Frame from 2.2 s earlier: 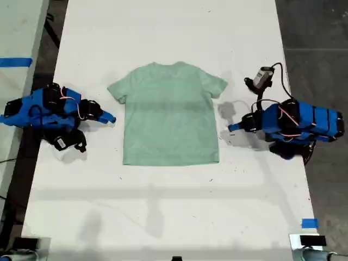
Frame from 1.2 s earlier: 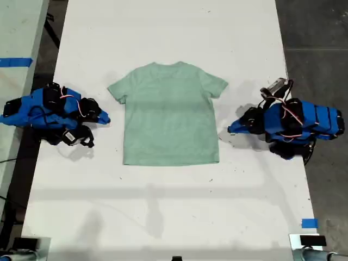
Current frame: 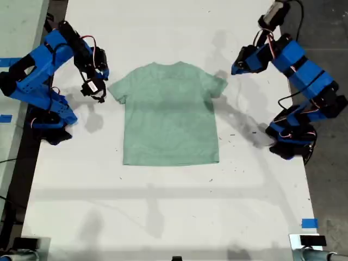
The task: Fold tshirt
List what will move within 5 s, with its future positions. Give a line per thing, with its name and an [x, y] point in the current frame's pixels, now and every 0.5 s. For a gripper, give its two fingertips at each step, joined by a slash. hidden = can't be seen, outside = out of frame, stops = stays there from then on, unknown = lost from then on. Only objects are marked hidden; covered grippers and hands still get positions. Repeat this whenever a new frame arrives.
mint green t-shirt: [169, 113] [169, 113] [169, 113] [170, 112] [172, 111] [172, 111] [168, 113] [168, 113] [167, 112] [164, 110] [160, 108]
left gripper: [107, 78]/[105, 80] [106, 75]/[104, 77] [107, 74]/[104, 77] [107, 75]/[105, 77] [108, 75]/[106, 77] [109, 75]/[106, 77] [110, 76]/[107, 77] [118, 78]/[108, 77] [136, 71]/[113, 76] [133, 75]/[120, 77] [129, 78]/[127, 79]
right gripper: [232, 72]/[233, 74] [219, 67]/[232, 70] [210, 79]/[228, 79] [206, 81]/[219, 81] [201, 73]/[207, 74] [186, 77]/[192, 78] [165, 91]/[181, 91] [188, 73]/[205, 74] [197, 81]/[217, 82] [202, 82]/[221, 83] [206, 83]/[225, 84]

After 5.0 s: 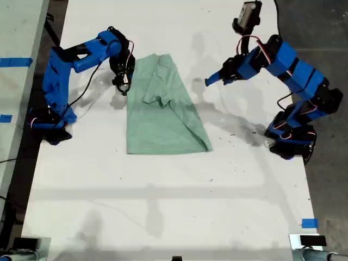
mint green t-shirt: [160, 108] [159, 109] [163, 110] [164, 111] [164, 111] [164, 111] [164, 111] [166, 112] [167, 112] [164, 111] [164, 111]
left gripper: [129, 78]/[127, 79] [130, 72]/[128, 74] [152, 76]/[144, 77] [169, 84]/[150, 83] [162, 89]/[137, 86] [154, 118]/[128, 115] [154, 130]/[128, 127] stops
right gripper: [206, 83]/[225, 84] [207, 85]/[225, 86] [208, 86]/[225, 87] [208, 89]/[226, 89] [206, 95]/[223, 95] [200, 117]/[217, 115] [197, 131]/[212, 129] [201, 133]/[211, 132] [201, 127]/[203, 128] [174, 130]/[184, 131] [162, 133]/[183, 132]

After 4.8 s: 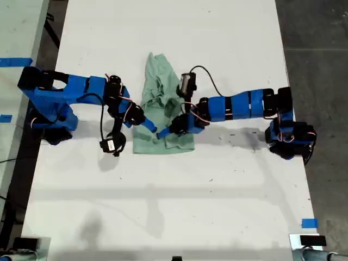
mint green t-shirt: [164, 111] [164, 111] [162, 111] [156, 110] [154, 110] [158, 108] stops
left gripper: [156, 130]/[129, 127] [151, 131]/[126, 128] [145, 134]/[128, 132] [130, 132]/[128, 132] [133, 127]/[131, 127] [159, 131]/[153, 131] [162, 135]/[144, 133] [147, 132]/[122, 129] [137, 134]/[114, 131] [147, 138]/[127, 136] [156, 142]/[140, 141]
right gripper: [158, 136]/[179, 135] [169, 129]/[190, 127] [181, 127]/[202, 125] [186, 128]/[207, 126] [188, 127]/[208, 126] [188, 128]/[208, 127] [188, 128]/[209, 128] [189, 132]/[210, 131] [186, 137]/[206, 136] [176, 143]/[193, 141] [165, 150]/[180, 146]

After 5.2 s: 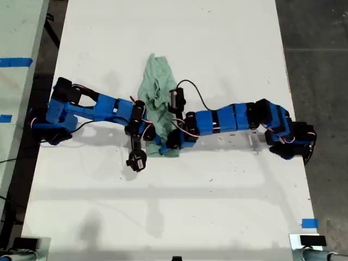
mint green t-shirt: [159, 109] [159, 110] [160, 115] [161, 110] [157, 89] [162, 84] stops
left gripper: [160, 144]/[145, 143] [155, 144]/[152, 144] [153, 145]/[151, 145] [153, 123]/[151, 123] [154, 75]/[149, 76] [165, 77]/[145, 79] [157, 64]/[135, 65] [129, 92]/[121, 93] [119, 110]/[116, 111] [115, 123]/[112, 124] [112, 130]/[110, 132]
right gripper: [161, 152]/[175, 148] [170, 151]/[172, 151] [172, 154]/[174, 154] [171, 132]/[173, 133] [173, 82]/[177, 83] [171, 80]/[185, 80] [184, 73]/[199, 73] [211, 93]/[216, 95] [221, 106]/[224, 108] [226, 116]/[229, 117] [229, 121]/[232, 123]

